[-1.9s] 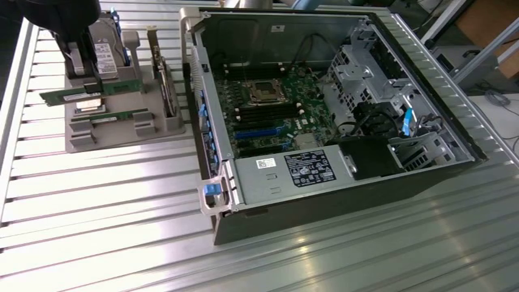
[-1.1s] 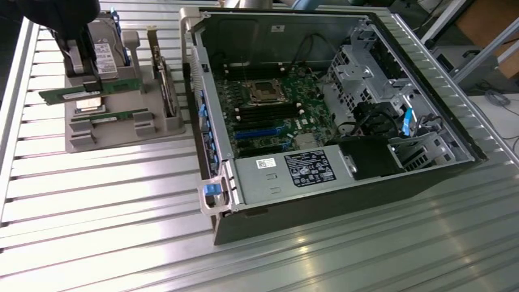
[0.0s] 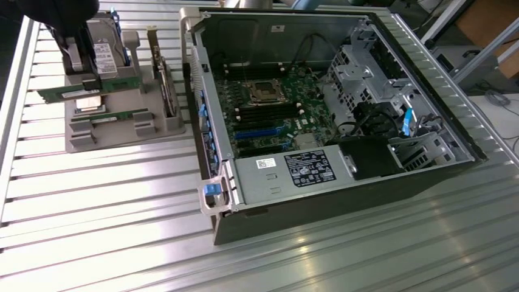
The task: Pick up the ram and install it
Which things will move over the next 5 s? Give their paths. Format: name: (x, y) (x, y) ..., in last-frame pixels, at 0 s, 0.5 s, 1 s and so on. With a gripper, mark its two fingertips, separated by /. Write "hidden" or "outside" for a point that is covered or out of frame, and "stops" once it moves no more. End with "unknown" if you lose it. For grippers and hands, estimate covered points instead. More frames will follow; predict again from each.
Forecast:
green RAM stick: (91, 89) (90, 89) (90, 88) (89, 87) (89, 86) (88, 85) (88, 84) (87, 83) stops
black robot gripper: (92, 89)/(92, 85) (92, 88)/(92, 84) (91, 87)/(91, 83) (91, 86)/(91, 82) (90, 85)/(90, 81) (90, 84)/(90, 80) (89, 84)/(89, 79) (89, 82)/(89, 78) stops

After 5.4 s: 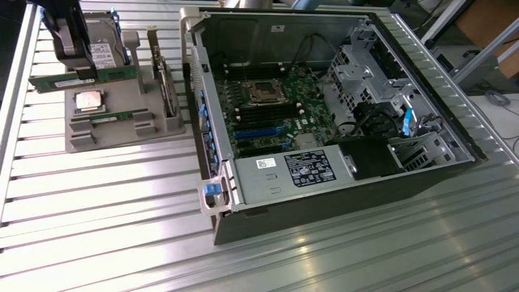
green RAM stick: (85, 79) (85, 78) (84, 77) (83, 76) (83, 74) (82, 73) (81, 72) (81, 71) stops
black robot gripper: (87, 79)/(87, 75) (86, 77)/(86, 73) (86, 76)/(86, 72) (86, 75)/(86, 71) (85, 74)/(85, 70) (85, 73)/(85, 69) (84, 72)/(84, 68) (83, 70)/(83, 66) stops

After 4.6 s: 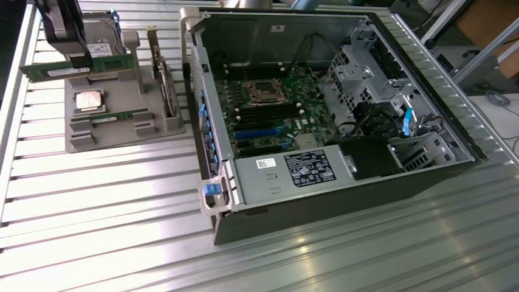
green RAM stick: (79, 68) (79, 67) (79, 67) (77, 63) (75, 59) (79, 58) (82, 56) (85, 55) (89, 54) (92, 54) (94, 54)
black robot gripper: (82, 67)/(82, 63) (81, 67)/(81, 62) (81, 66)/(81, 62) (79, 62)/(80, 58) (78, 58)/(79, 55) (81, 57)/(82, 54) (85, 55)/(86, 52) (89, 54)/(89, 51) (92, 54)/(93, 50) (96, 54)/(96, 50) (97, 54)/(98, 50)

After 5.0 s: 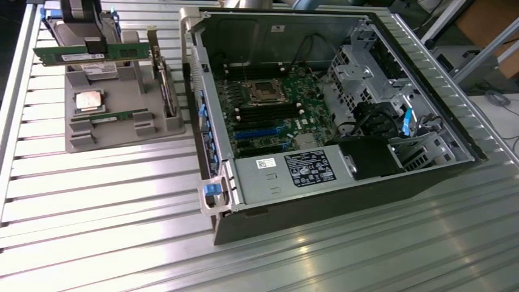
green RAM stick: (94, 54) (97, 54) (100, 54) (104, 54) (108, 54) (112, 54) (116, 53) (119, 53) (123, 53) (127, 53) (131, 53)
black robot gripper: (97, 54)/(98, 50) (100, 53)/(101, 50) (104, 53)/(105, 49) (108, 53)/(109, 49) (112, 53)/(113, 49) (116, 53)/(117, 49) (120, 53)/(121, 49) (123, 53)/(124, 49) (127, 52)/(128, 49) (131, 52)/(132, 49) (135, 52)/(136, 49)

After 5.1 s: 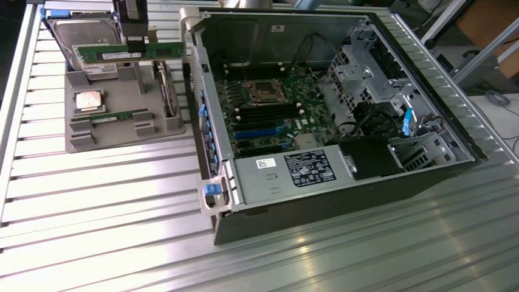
green RAM stick: (132, 53) (135, 53) (137, 53) (141, 53) (144, 53) (148, 52) (151, 52) (155, 52) (159, 52) (161, 52) (164, 52)
black robot gripper: (136, 52)/(137, 49) (140, 52)/(140, 49) (142, 52)/(143, 49) (145, 52)/(146, 49) (149, 52)/(150, 49) (153, 51)/(154, 48) (157, 51)/(157, 48) (160, 51)/(161, 48) (164, 51)/(165, 48) (166, 51)/(167, 48) (169, 51)/(170, 48)

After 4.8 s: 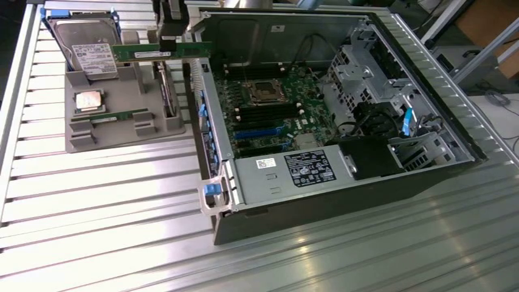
green RAM stick: (163, 52) (166, 52) (168, 51) (172, 51) (178, 51) (183, 51) (189, 51) (195, 51) (200, 50) (204, 50) (208, 50)
black robot gripper: (168, 51)/(169, 48) (171, 51)/(171, 48) (174, 51)/(174, 48) (177, 51)/(177, 48) (184, 50)/(184, 47) (189, 50)/(189, 47) (194, 50)/(194, 47) (201, 50)/(201, 47) (206, 50)/(206, 47) (210, 50)/(210, 47) (213, 50)/(213, 47)

